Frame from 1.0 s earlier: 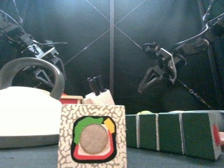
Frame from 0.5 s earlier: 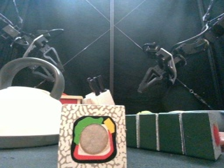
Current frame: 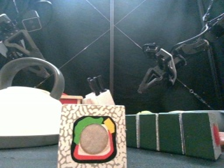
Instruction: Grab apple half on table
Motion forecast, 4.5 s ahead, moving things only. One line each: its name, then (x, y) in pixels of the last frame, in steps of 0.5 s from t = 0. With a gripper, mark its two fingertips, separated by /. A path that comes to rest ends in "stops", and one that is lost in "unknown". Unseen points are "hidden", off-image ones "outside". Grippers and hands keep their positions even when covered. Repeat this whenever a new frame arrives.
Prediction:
robot's left gripper: (48, 71)/(43, 59) (35, 86)/(20, 78) (20, 100)/(1, 96) (16, 101)/outside (12, 85)/outside outside outside outside outside outside
robot's right gripper: (140, 86)/(141, 87) (138, 91)/(138, 91) (137, 92)/(137, 93) (137, 92)/(137, 93) (137, 93)/(137, 94) (136, 93)/(136, 94) (136, 96)/(136, 97) stops

